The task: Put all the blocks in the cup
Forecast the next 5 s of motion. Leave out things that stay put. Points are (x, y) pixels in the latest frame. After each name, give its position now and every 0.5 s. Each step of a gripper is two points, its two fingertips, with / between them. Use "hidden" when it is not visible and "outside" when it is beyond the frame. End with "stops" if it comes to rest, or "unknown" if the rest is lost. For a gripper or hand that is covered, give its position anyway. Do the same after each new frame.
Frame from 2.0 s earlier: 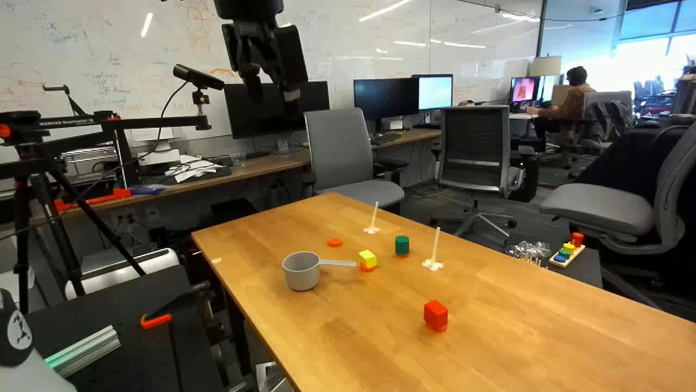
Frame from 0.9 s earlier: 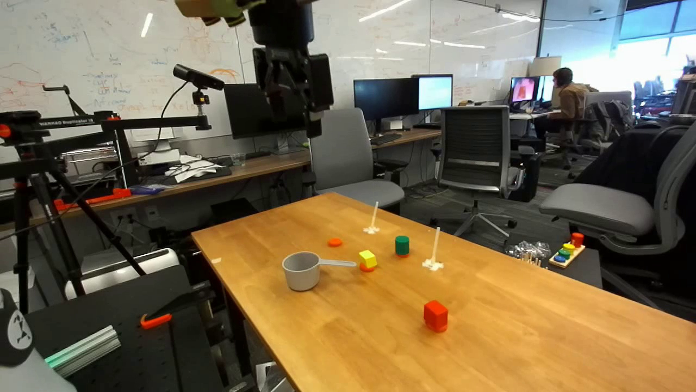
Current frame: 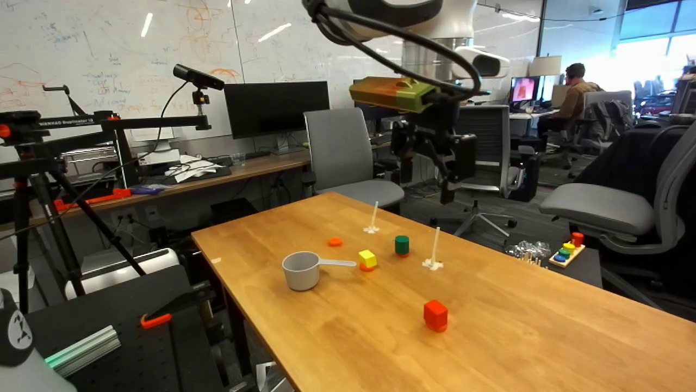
red block: (435, 314) (435, 314) (435, 314) (435, 314) (435, 314) (435, 314) (435, 314) (435, 313) (433, 312) (434, 311) (401, 297)
gripper: (444, 204)/(406, 185) (463, 245)/(423, 221) (458, 257)/(420, 231) (451, 297)/(415, 268) (463, 321)/(424, 291) (452, 328)/(416, 299) (451, 329)/(416, 300) (450, 327)/(415, 299) (436, 326)/(420, 312) (436, 325)/(422, 313) (429, 300)/(415, 290)

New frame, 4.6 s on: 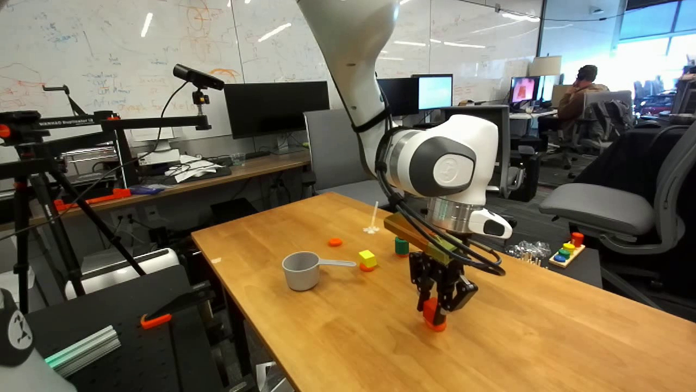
red block: (434, 311) (392, 294) (351, 276) (316, 262) (310, 250) (310, 240) (306, 252) (302, 274) stops
gripper: (436, 324)/(422, 313) (423, 291)/(409, 281) (367, 277)/(354, 268) (316, 272)/(304, 264) (315, 258)/(303, 252) (314, 245)/(302, 241) (309, 249)/(297, 244) (314, 252)/(290, 243) (345, 253)/(316, 241) (391, 235)/(361, 216) (386, 232)/(356, 210)

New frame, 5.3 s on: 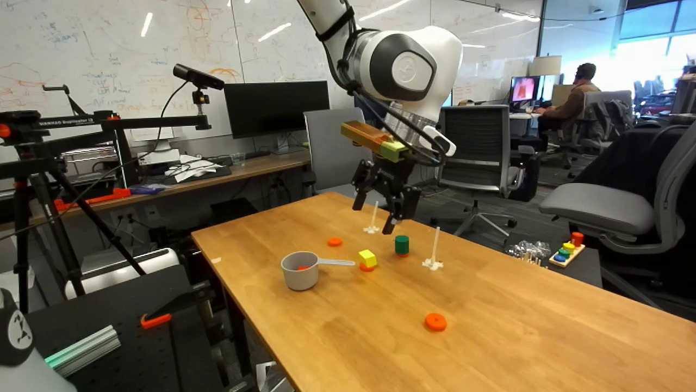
yellow block: (368, 259) (368, 259) (368, 259) (368, 259) (368, 259) (368, 259) (368, 259) (368, 259) (367, 258) (356, 247) (337, 228)
gripper: (386, 235)/(357, 213) (363, 246)/(343, 227) (364, 247)/(342, 233) (376, 244)/(350, 233) (368, 248)/(344, 235) (371, 255)/(348, 242) (375, 263)/(352, 250) (375, 263)/(357, 252) (372, 261)/(362, 255) (362, 255)/(352, 249) (344, 226)/(334, 222)

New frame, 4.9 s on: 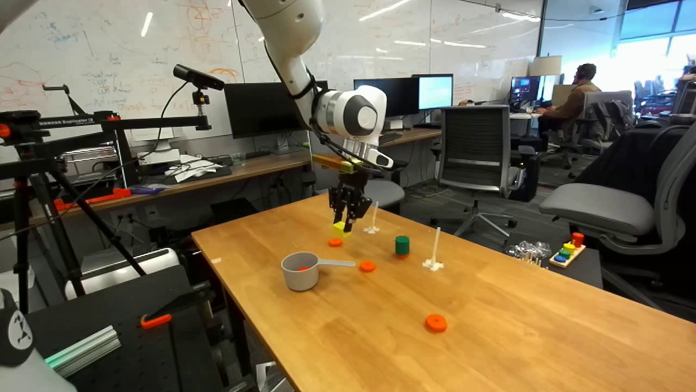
yellow block: (343, 228) (322, 231) (299, 251) (296, 271) stops
gripper: (347, 232)/(338, 227) (328, 233)/(318, 229) (303, 251)/(293, 246) (309, 249)/(285, 238) (343, 244)/(316, 233) (389, 220)/(363, 211) (399, 223)/(374, 214) (400, 228)/(375, 220) (406, 240)/(380, 230) (410, 239)/(385, 230) (415, 240)/(391, 231)

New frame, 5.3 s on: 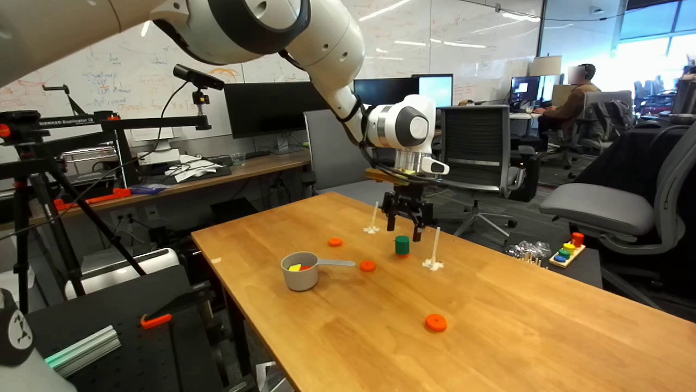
green cylinder block: (402, 245) (402, 245) (402, 245) (402, 244) (398, 233) (394, 222) (379, 217) (339, 230) (298, 244) (277, 258) (286, 252)
gripper: (416, 242)/(392, 232) (414, 243)/(390, 234) (414, 246)/(390, 237) (410, 248)/(396, 242) (410, 249)/(399, 244) (401, 234)/(390, 230) (391, 211)/(380, 207) (356, 220)/(343, 216) (307, 244)/(294, 239) (283, 260)/(270, 254) (293, 254)/(280, 248)

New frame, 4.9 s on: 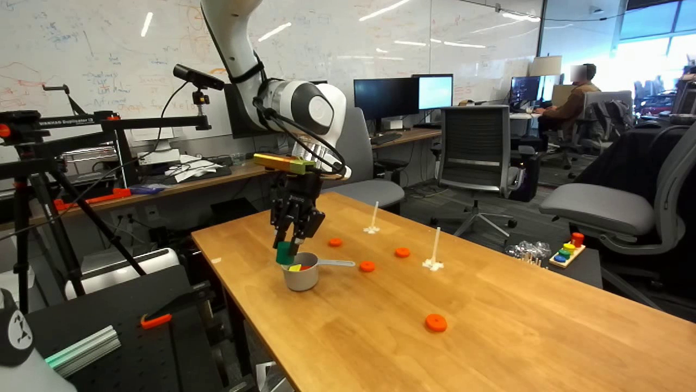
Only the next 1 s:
green cylinder block: (285, 253) (295, 249) (303, 261)
gripper: (291, 255)/(278, 249) (301, 250)/(288, 245) (306, 253)/(290, 246)

